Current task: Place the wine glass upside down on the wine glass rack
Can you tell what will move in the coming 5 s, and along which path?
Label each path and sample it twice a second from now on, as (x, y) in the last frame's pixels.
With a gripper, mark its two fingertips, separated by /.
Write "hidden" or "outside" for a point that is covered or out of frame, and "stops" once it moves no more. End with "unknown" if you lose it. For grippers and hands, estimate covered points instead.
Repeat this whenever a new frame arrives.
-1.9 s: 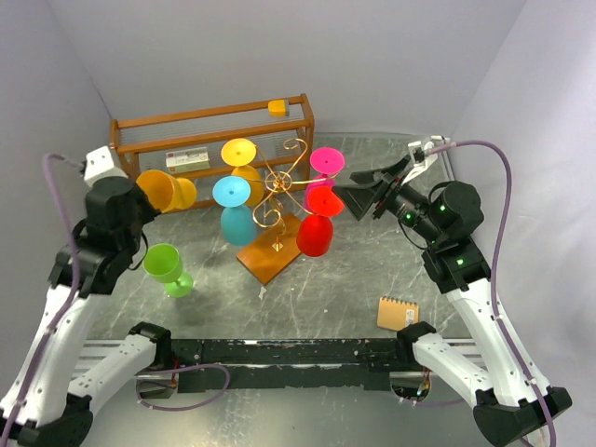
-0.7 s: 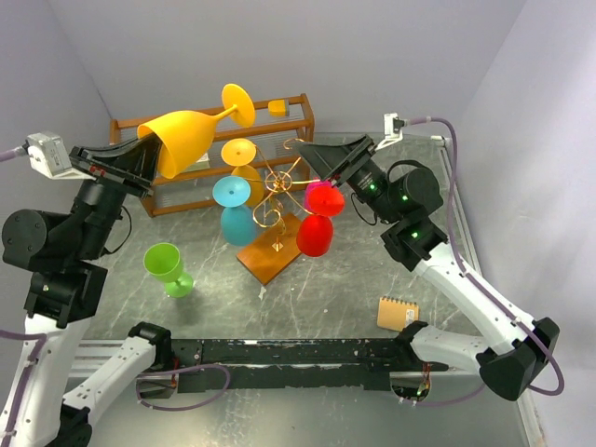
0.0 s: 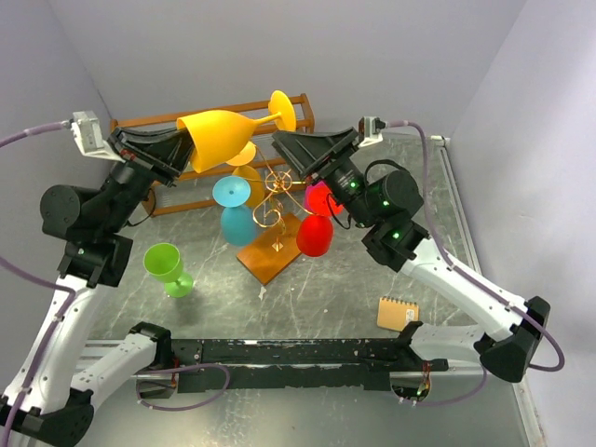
yellow plastic wine glass: (230, 133) (243, 139) (247, 144) (252, 147) (266, 166) (287, 197) (300, 212) (305, 218) stops
left gripper: (190, 129)/(197, 141) (201, 134)/(209, 146) (206, 142)/(215, 156) (210, 152)/(221, 168) (211, 157)/(222, 183) (209, 147)/(217, 173) (246, 136)/(253, 141) (282, 173)/(289, 167) (295, 193)/(300, 183) (299, 203)/(302, 197) (295, 207)/(298, 202)
right gripper: (272, 142)/(275, 132) (269, 135)/(274, 125) (269, 130)/(273, 123) (270, 123)/(275, 120) (285, 136)/(289, 133) (298, 171)/(304, 167) (299, 196)/(306, 193) (301, 204)/(310, 200) (302, 213)/(311, 205) (308, 221)/(318, 207) (307, 224)/(324, 202)

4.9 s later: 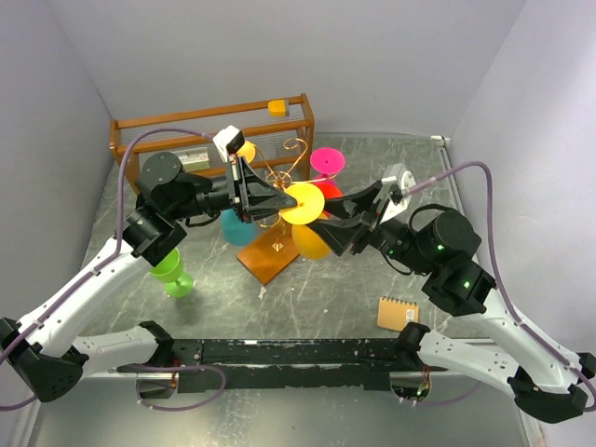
yellow plastic wine glass: (307, 221) (303, 224) (294, 226) (290, 222) (285, 215) (277, 212) (267, 215) (260, 222) (258, 226) (264, 226) (257, 226)
left gripper: (295, 207)/(298, 202) (292, 206)/(294, 201) (285, 208)/(288, 204) (283, 203)/(286, 199) (279, 195)/(282, 190) (273, 191)/(275, 187) (262, 196)/(265, 193) (255, 204)/(258, 200) (255, 210)/(258, 206) (262, 212)/(265, 208) (255, 216)/(258, 212)
right gripper: (305, 223)/(323, 202) (320, 225)/(333, 203) (321, 221)/(335, 201) (325, 217)/(340, 199) (327, 214)/(343, 197) (328, 212)/(343, 195) (326, 211)/(341, 194) stops

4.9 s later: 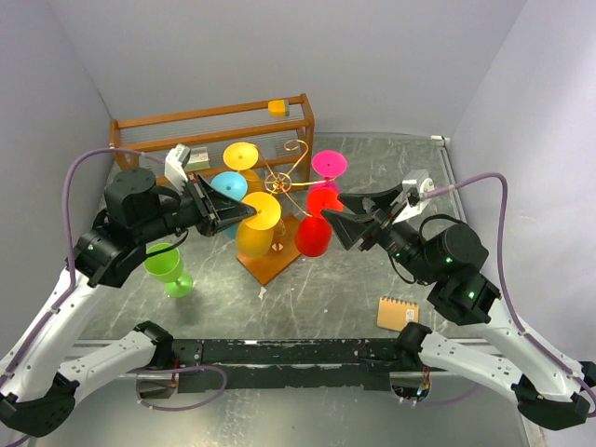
yellow plastic wine glass: (257, 226) (259, 226) (265, 233) (266, 226) (264, 231) (273, 235) (277, 238) (271, 236) stops
left gripper: (255, 215)/(258, 211) (257, 219)/(260, 215) (266, 221)/(269, 217) (269, 212)/(272, 207) (264, 207)/(268, 201) (259, 193)/(264, 187) (205, 212)/(211, 205) (182, 230)/(190, 223) (175, 249)/(186, 244) (174, 257)/(182, 256) (172, 255)/(180, 254)

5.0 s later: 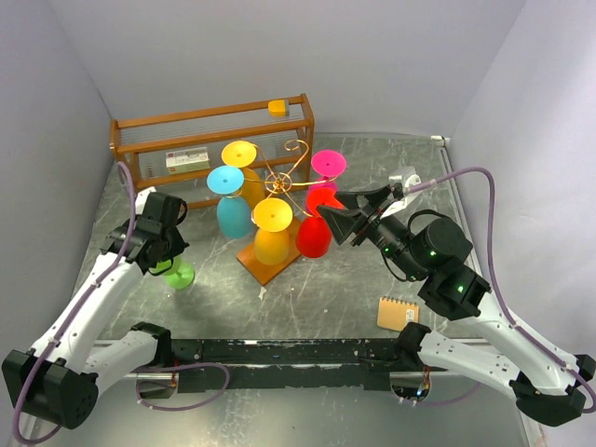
green plastic wine glass: (170, 264) (122, 214) (103, 166) (146, 120) (199, 98) (222, 108) (226, 111) (230, 109) (256, 108) (298, 116) (298, 129)
left gripper: (172, 255)/(180, 254) (132, 215)/(139, 214) (101, 164)/(109, 168) (137, 129)/(146, 132) (182, 107)/(191, 109) (201, 114)/(211, 117) (208, 119)/(216, 122) (210, 122)/(220, 127) (211, 123)/(223, 136) (223, 117)/(229, 129) (262, 124)/(267, 130)
right gripper: (316, 207)/(333, 194) (316, 204)/(333, 192) (312, 190)/(329, 183) (291, 159)/(303, 153) (256, 115)/(262, 110) (256, 101)/(262, 95) (253, 96)/(259, 94) (255, 93)/(262, 91) (279, 92)/(286, 89) (303, 112)/(313, 108) (301, 135)/(310, 131)

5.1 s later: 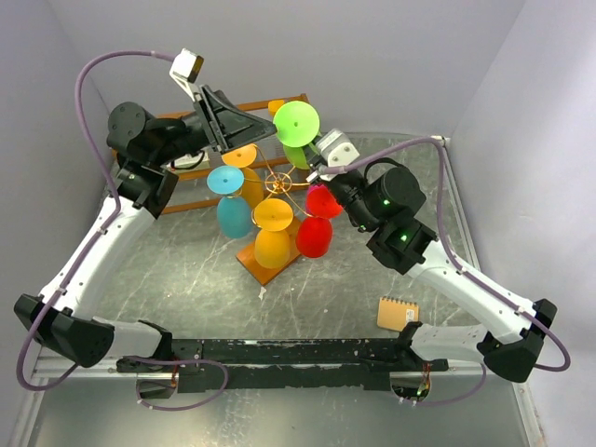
green plastic wine glass: (298, 133) (296, 136) (296, 126) (291, 121) (284, 118) (284, 121) (284, 123) (280, 122) (274, 122) (267, 122) (263, 126)
left gripper: (273, 127)/(277, 130) (280, 133)/(284, 129) (278, 127)/(281, 123) (277, 122)/(279, 118) (272, 118)/(275, 115) (272, 122)/(274, 118) (270, 122)/(273, 118) (264, 123)/(267, 119) (229, 130)/(236, 125) (211, 145)/(218, 139) (206, 150)/(214, 144)
right gripper: (300, 141)/(309, 137) (298, 145)/(310, 138) (299, 148)/(328, 123) (299, 155)/(322, 135) (281, 127)/(289, 122) (288, 121)/(292, 116) (290, 114)/(295, 112) (279, 117)/(283, 121) (272, 116)/(276, 120) (262, 114)/(266, 118) (260, 116)/(264, 120)

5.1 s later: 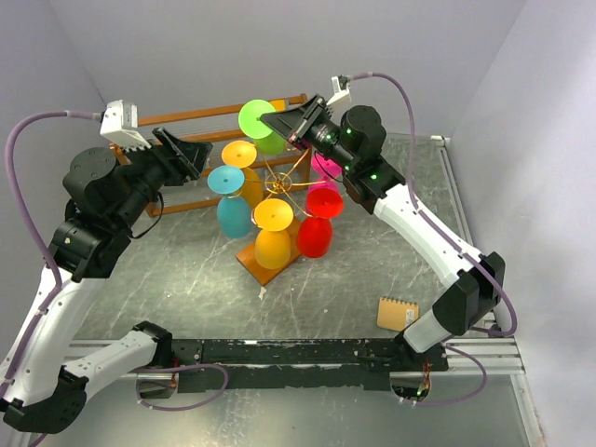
green plastic wine glass: (263, 128) (271, 150) (279, 158) (291, 161) (300, 159) (304, 155) (300, 159) (299, 158) (296, 159) (290, 168) (290, 170)
right gripper: (260, 117)/(264, 121) (266, 133)/(270, 137) (275, 141)/(278, 144) (285, 142)/(289, 146) (292, 140)/(296, 143) (297, 136)/(301, 140) (291, 133)/(297, 139) (285, 125)/(293, 134) (283, 123)/(294, 135) (284, 127)/(295, 141) (285, 124)/(297, 141)

